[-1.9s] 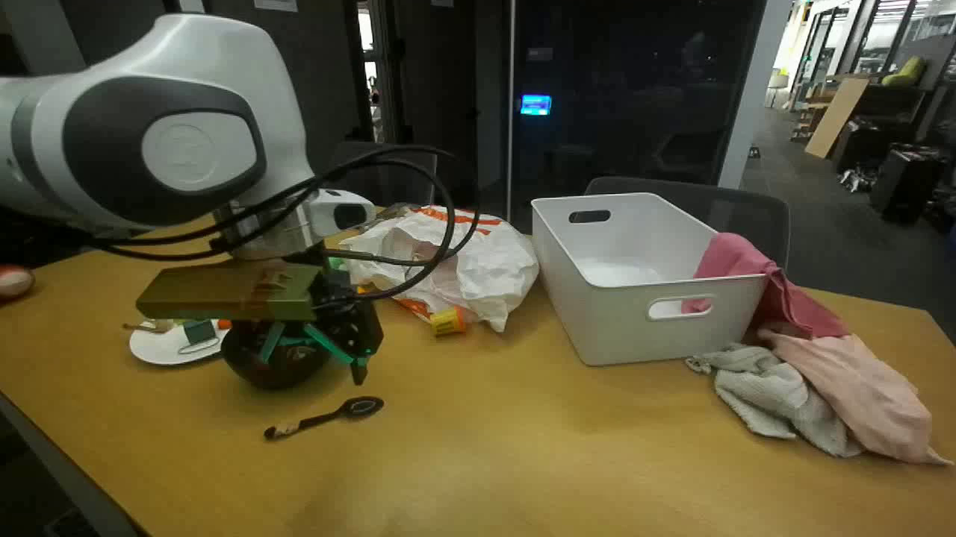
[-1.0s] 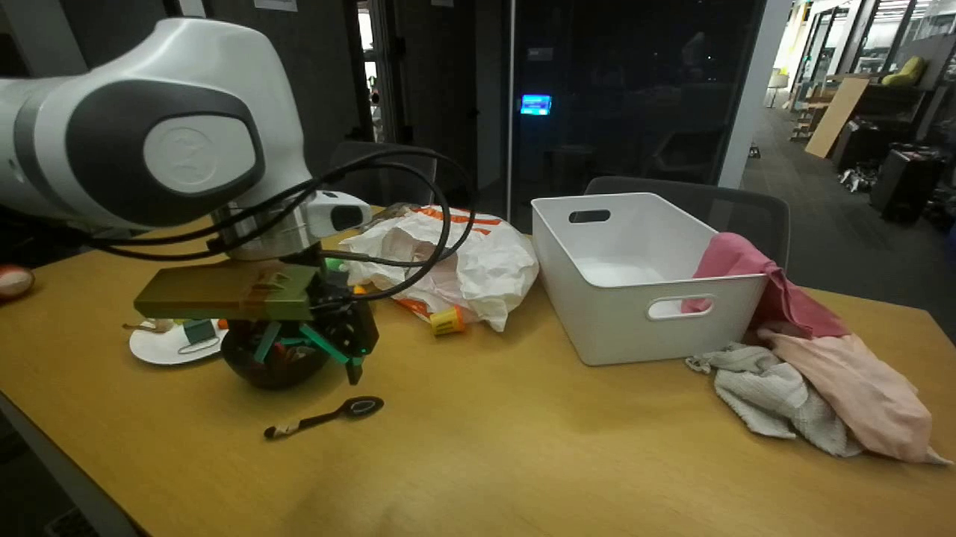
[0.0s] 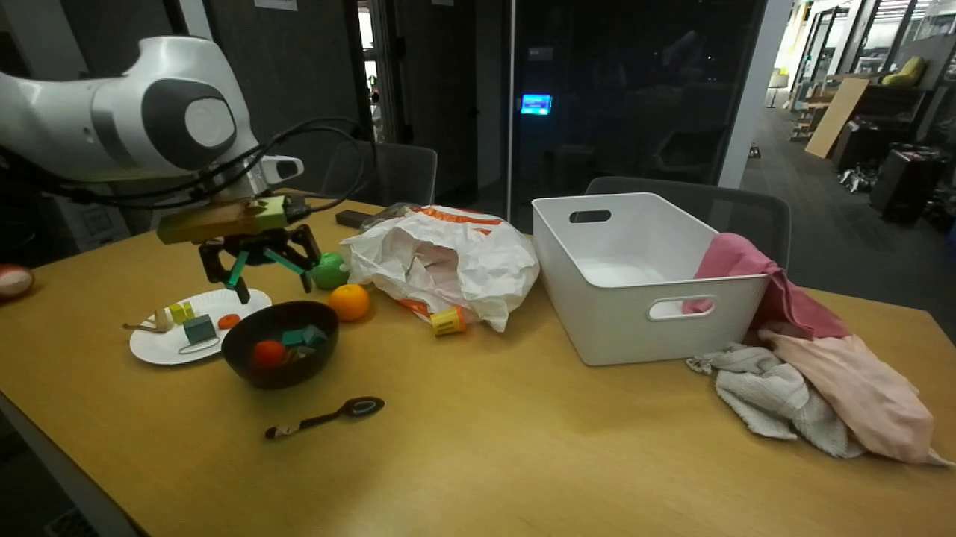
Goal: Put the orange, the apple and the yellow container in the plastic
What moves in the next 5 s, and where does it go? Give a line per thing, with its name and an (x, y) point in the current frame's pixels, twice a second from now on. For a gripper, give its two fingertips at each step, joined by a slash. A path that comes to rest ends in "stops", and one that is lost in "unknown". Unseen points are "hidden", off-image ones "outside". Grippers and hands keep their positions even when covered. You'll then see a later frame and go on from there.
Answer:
orange: (350, 301) (350, 301) (350, 301) (347, 301) (345, 300) (327, 307) (294, 268) (322, 232) (363, 226) (391, 250) (413, 257)
gripper: (308, 291)/(250, 302) (339, 273)/(291, 283) (359, 291)/(315, 296) (364, 307)/(321, 310) (365, 304)/(330, 308) (351, 313)/(313, 316) (311, 267)/(269, 277) (343, 222)/(310, 245) (387, 212)/(362, 240) (414, 246)/(389, 272) (429, 250)/(406, 275)

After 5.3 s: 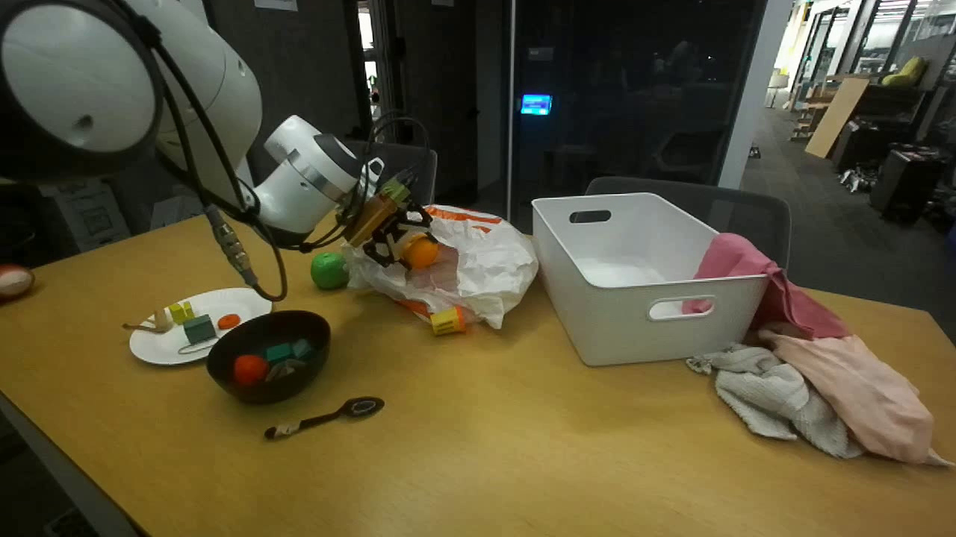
orange: (421, 252) (451, 264) (460, 264) stops
green apple: (330, 270) (330, 270) (330, 270) (330, 270) (330, 270) (330, 270) (331, 269) (341, 268) (327, 258) (336, 203) (366, 207)
gripper: (436, 243)/(412, 268) (437, 239)/(407, 266) (387, 225)/(352, 250) (313, 251)/(269, 270) (305, 255)/(268, 281) (331, 252)/(304, 281) (330, 252)/(305, 280) (350, 258)/(331, 282) (340, 250)/(318, 273) (334, 186)/(312, 212) (411, 202)/(388, 230)

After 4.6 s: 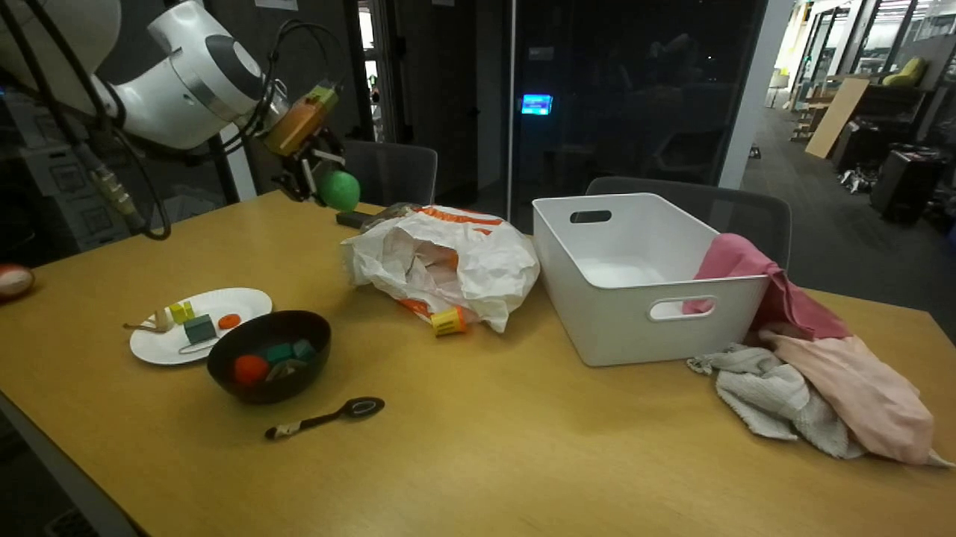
green apple: (339, 191) (372, 211) (405, 232) (437, 252) (448, 270) (451, 274) (451, 274) (451, 274) (451, 274) (451, 274) hidden
gripper: (349, 178)/(328, 205) (416, 217)/(392, 244) (427, 249)/(404, 277) (445, 238)/(424, 266) (447, 238)/(417, 267) (429, 227)/(390, 248) (407, 264)/(363, 272) (412, 274)/(371, 279) (458, 289)/(425, 288) (464, 319)/(432, 316) (474, 335)/(441, 330)

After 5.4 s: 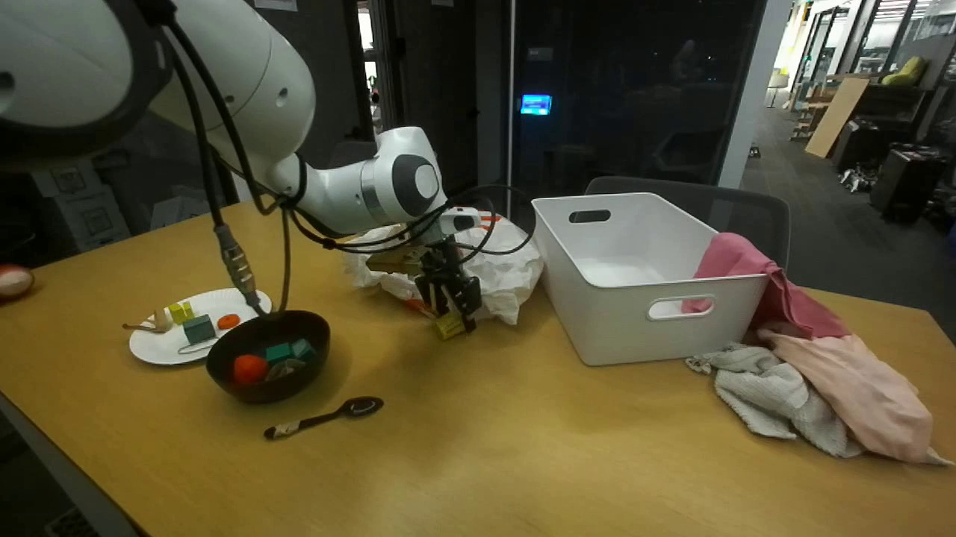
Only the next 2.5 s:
small yellow container: (451, 324) (429, 299) (407, 274) (396, 261) (406, 268) (416, 276)
gripper: (473, 333)/(451, 329) (467, 336)/(448, 334) (436, 297)/(414, 300) (413, 254)/(392, 261) (427, 265)/(407, 275) (435, 252)/(400, 271)

